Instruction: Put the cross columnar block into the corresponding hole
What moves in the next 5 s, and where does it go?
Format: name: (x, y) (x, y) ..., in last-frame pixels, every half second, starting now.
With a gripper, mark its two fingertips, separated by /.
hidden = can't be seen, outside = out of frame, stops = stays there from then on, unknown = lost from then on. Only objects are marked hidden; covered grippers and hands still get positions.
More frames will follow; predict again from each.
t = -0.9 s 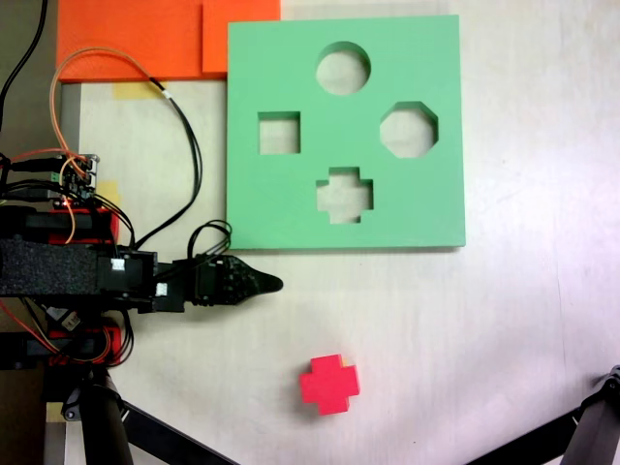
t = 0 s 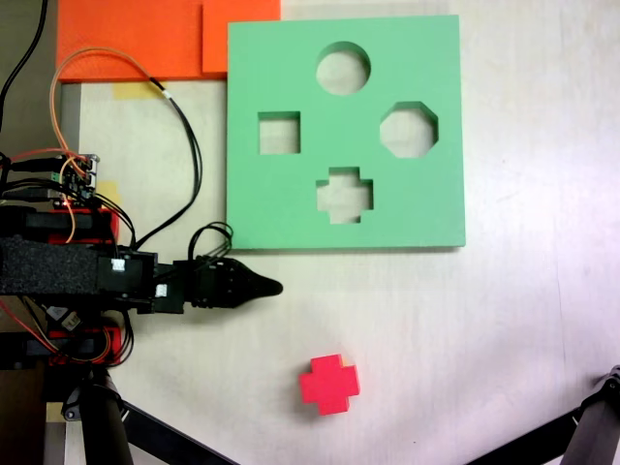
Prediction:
red cross-shaped block: (329, 385) (329, 385) (329, 385) (329, 385) (329, 385) (329, 385) (328, 383) (326, 379) (329, 314) (337, 236) (343, 190)
black robot gripper: (282, 289)/(278, 287) (295, 337)/(284, 284) (325, 373)/(318, 311) (345, 425)/(332, 346) (343, 434)/(328, 352) (334, 433)/(323, 356) (330, 423)/(321, 358) (327, 411)/(319, 358) (322, 341)/(324, 289) (322, 261)/(334, 210) (327, 215)/(340, 165)

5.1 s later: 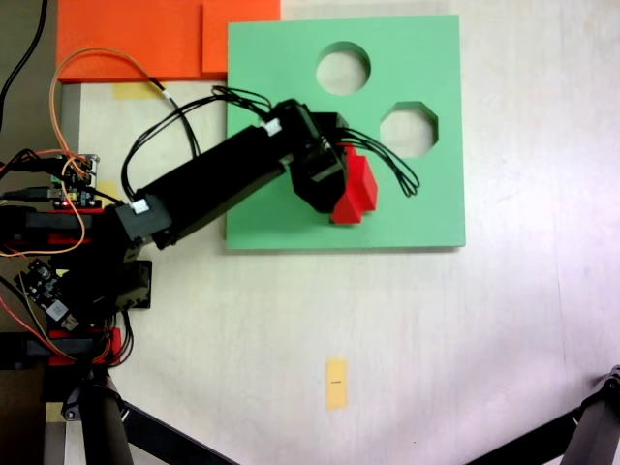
black robot gripper: (327, 211)/(340, 161) (325, 204)/(337, 153) (325, 205)/(337, 154) (324, 206)/(336, 154) (320, 207)/(332, 156) (320, 209)/(332, 159) (323, 215)/(334, 160) (325, 227)/(332, 158) (307, 234)/(305, 156) (249, 233)/(222, 176) (315, 271)/(301, 257)

